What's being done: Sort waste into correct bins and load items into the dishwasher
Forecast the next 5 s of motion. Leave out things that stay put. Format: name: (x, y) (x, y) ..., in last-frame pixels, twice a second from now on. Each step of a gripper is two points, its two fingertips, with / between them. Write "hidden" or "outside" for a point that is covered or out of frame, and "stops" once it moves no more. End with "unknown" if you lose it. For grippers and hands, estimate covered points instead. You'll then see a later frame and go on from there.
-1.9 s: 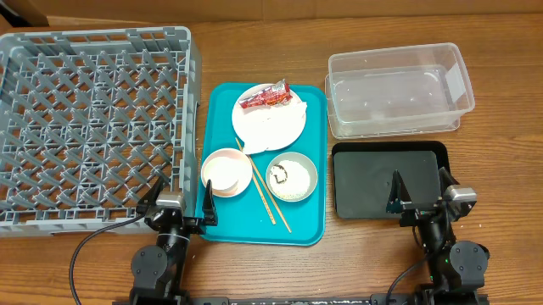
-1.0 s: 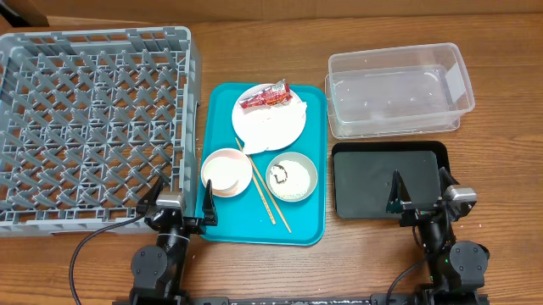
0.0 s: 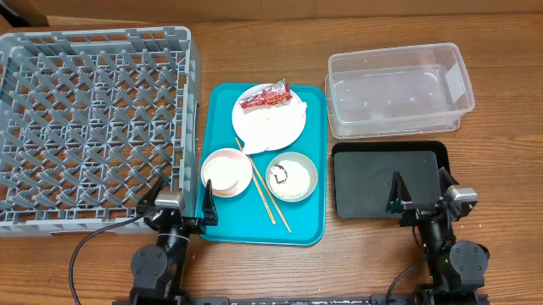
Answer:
white paper napkin: (271, 126) (271, 126) (271, 126) (271, 126) (271, 126) (273, 127) (274, 128) (287, 123) (355, 110) (383, 103) (384, 103)
robot's left gripper: (164, 178)/(209, 181) (158, 195)/(204, 196) (153, 197)/(201, 196) (139, 200)/(186, 190) (131, 204)/(175, 188) stops
robot's right gripper: (396, 172)/(440, 170) (402, 179)/(444, 180) (393, 153)/(435, 161) (365, 130)/(404, 137) (290, 100)/(330, 93) (252, 124)/(287, 112) (269, 140)/(286, 134) (289, 116)/(289, 116) (371, 71)/(373, 71) (328, 69)/(366, 74) (280, 81)/(317, 59)

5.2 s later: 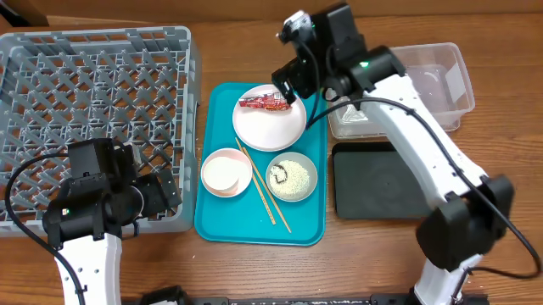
red snack wrapper: (266, 102) (266, 102) (269, 102) (273, 103) hidden (367, 83) (360, 94) stops
robot's right gripper: (275, 84)/(308, 59) (262, 121)/(285, 97) (271, 128)/(286, 113) (287, 124)/(287, 124) (325, 69)/(325, 69) (364, 62)/(385, 67) (407, 86)/(434, 97) (421, 120)/(450, 133) (301, 180)/(329, 171) (268, 199)/(284, 192) (272, 198)/(283, 193)

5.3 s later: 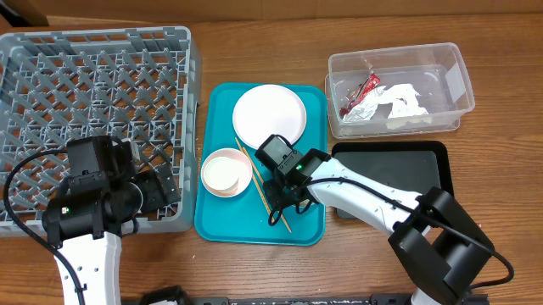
grey bowl: (291, 176) (321, 163) (350, 150) (360, 154) (370, 158) (378, 162) (379, 157) (345, 155) (322, 151) hidden hidden
white rice: hidden hidden (350, 153) (360, 167) (370, 180) (378, 191) stops
robot's right gripper: (277, 197)/(282, 195) (284, 192)/(284, 192) (320, 147)/(320, 147) (341, 154)/(341, 154) (372, 153)/(372, 153) (388, 145)/(388, 145) (390, 139)/(390, 139) (344, 138)/(344, 138) (299, 156)/(299, 156) (277, 170)/(277, 169) (266, 187)/(282, 180)

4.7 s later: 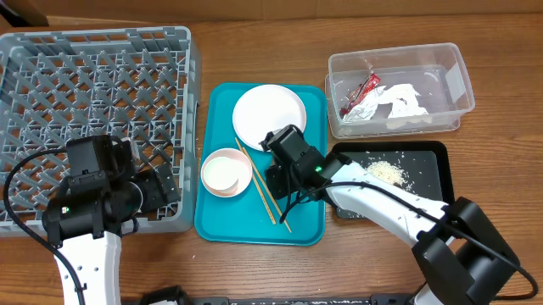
white cup: (222, 173) (222, 173) (221, 173) (227, 177) (260, 148) (272, 129) (266, 130) stops
robot's left gripper: (131, 199)/(174, 182) (131, 199)/(174, 182) (131, 199)/(174, 182) (131, 199)/(174, 182) (131, 199)/(174, 182) (185, 151)/(222, 150) (255, 140)/(275, 156) (261, 132)/(281, 154) (259, 128)/(278, 150) (251, 125)/(267, 145) (257, 127)/(273, 150)
robot's right gripper: (271, 179)/(274, 177) (251, 167)/(269, 159) (236, 167)/(254, 160) (238, 179)/(248, 176) (262, 152)/(262, 152) (299, 132)/(299, 132) (280, 141)/(280, 141) stops

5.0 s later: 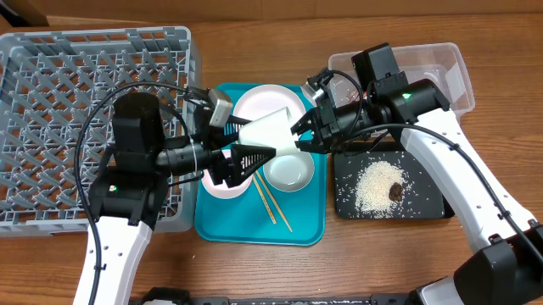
white cup: (267, 132) (262, 128) (242, 117) (153, 140) (123, 157) (132, 170) stops
pink bowl: (227, 174) (227, 174) (227, 174) (227, 174) (227, 174) (227, 174) (225, 175) (222, 177) (220, 180) (191, 131) (163, 91)
robot's left gripper: (257, 127)/(273, 150) (263, 130)/(275, 149) (225, 121)/(245, 130) (126, 159)/(153, 151) (114, 178)/(139, 166) (115, 185)/(154, 166) (182, 147)/(224, 148) (234, 174)/(265, 187) (243, 193)/(244, 193) (234, 121)/(234, 122) (178, 93)/(178, 93)
robot's right gripper: (281, 145)/(281, 146) (279, 145)/(281, 148) (302, 131)/(317, 139) (384, 141)/(405, 152) (394, 144)/(416, 155) (392, 146)/(419, 159) (417, 147)/(446, 168) (429, 147)/(465, 176) stops

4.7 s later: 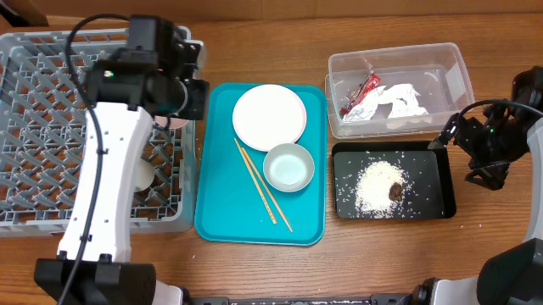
grey bowl: (288, 168) (288, 168) (288, 168) (288, 168) (288, 168) (288, 168) (288, 168) (288, 168) (288, 168) (278, 167) (214, 101)
pink bowl: (170, 103) (158, 82) (159, 93) (145, 90) (138, 97) (133, 113) (131, 117) stops
robot's left gripper: (200, 104)/(200, 104) (173, 88)/(173, 88) (169, 94)/(169, 94) (154, 90)/(154, 90) (151, 112)/(152, 111) (139, 128)/(152, 121) (169, 109)/(196, 111) (274, 138)/(302, 162) (287, 168)/(318, 188) (295, 184)/(295, 184) (250, 102)/(250, 102)

